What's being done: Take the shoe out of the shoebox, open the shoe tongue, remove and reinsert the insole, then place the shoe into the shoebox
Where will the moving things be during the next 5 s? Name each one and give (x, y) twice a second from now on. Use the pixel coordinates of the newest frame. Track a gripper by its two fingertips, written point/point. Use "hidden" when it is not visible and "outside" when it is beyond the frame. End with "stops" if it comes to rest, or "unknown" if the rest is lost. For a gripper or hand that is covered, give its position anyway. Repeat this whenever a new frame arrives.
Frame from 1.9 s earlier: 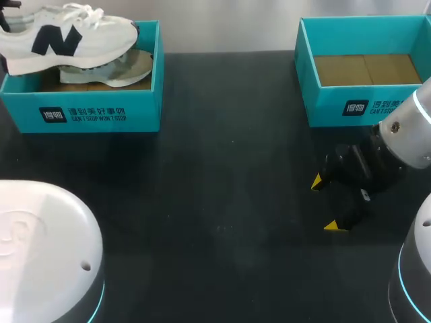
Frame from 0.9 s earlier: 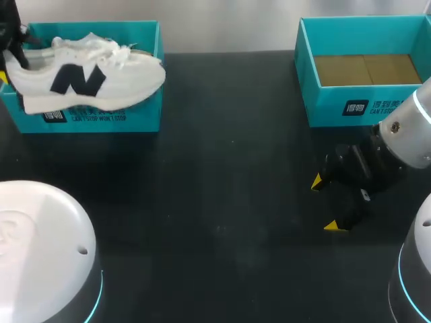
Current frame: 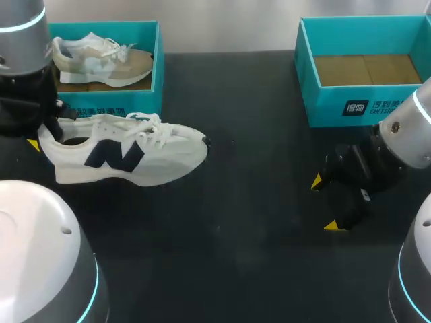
white sneaker with black logo: (123, 149) (129, 161) (180, 206) (211, 225) (228, 230) (239, 227) (242, 225) stops
robot's left gripper: (53, 154)/(45, 153) (61, 163)/(53, 162) (114, 205)/(106, 203) (141, 224)/(134, 222) (159, 233)/(152, 232) (171, 228)/(164, 227) (177, 226)/(170, 225) (180, 227)/(171, 226) (202, 226)/(165, 223) (190, 206)/(149, 213) (157, 191)/(117, 209)

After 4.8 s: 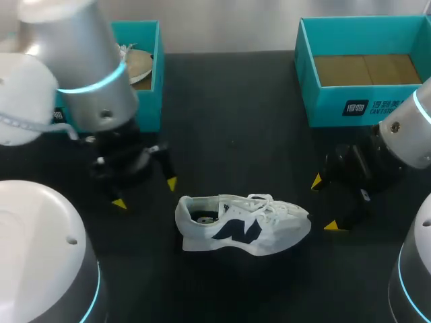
robot's left gripper: (171, 193)/(130, 209) (143, 192)/(105, 214) (131, 190)/(105, 226) (125, 193)/(116, 234) (128, 203)/(129, 242) (129, 209)/(132, 246) (147, 211)/(148, 244) (147, 210)/(146, 243) (158, 210)/(159, 242) (167, 209)/(168, 240) (175, 212)/(175, 242)

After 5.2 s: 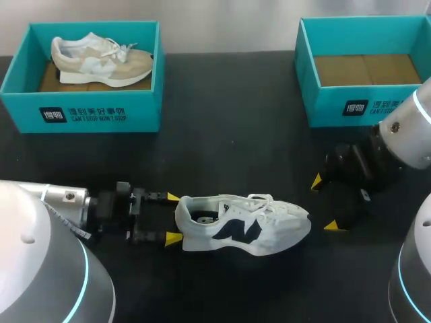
robot's left gripper: (181, 210)/(181, 239) (185, 209)/(184, 238) (185, 213)/(183, 242) (192, 212)/(190, 241) (198, 214)/(196, 243) (200, 216)/(199, 245) (204, 217)/(203, 247) stops

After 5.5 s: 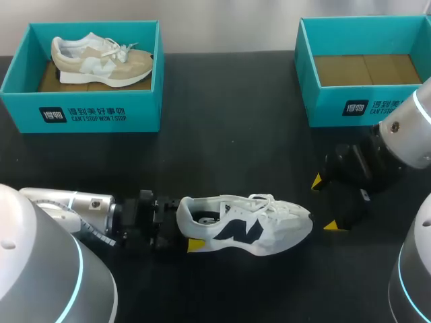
robot's right gripper: (327, 231)/(316, 195) (294, 213)/(299, 178) (279, 210)/(298, 178) (262, 201)/(296, 180) (249, 198)/(288, 182) (246, 193)/(286, 183) (216, 201)/(256, 193) (207, 211)/(245, 201) (210, 218)/(247, 206) (218, 219)/(253, 206) (224, 218)/(258, 204)

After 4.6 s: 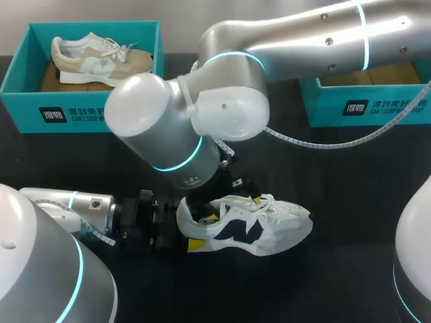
robot's right gripper: (219, 219)/(254, 206) (225, 219)/(259, 205) (232, 220)/(267, 208) (237, 218)/(274, 208) (240, 214)/(278, 208) (242, 212)/(281, 209) (248, 209)/(287, 209) (254, 209)/(273, 210) (250, 209)/(265, 208) (252, 208)/(253, 208) (269, 212)/(270, 212)

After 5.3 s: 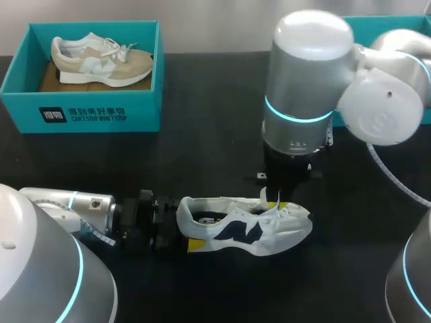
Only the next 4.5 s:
robot's right gripper: (274, 211)/(276, 211) (291, 215)/(292, 215) (305, 223)/(306, 223) (305, 227)/(306, 227) (305, 221)/(318, 226) (311, 203)/(331, 206) (310, 191)/(335, 185) (299, 171)/(304, 166) (254, 173)/(254, 173) (237, 169)/(237, 169)

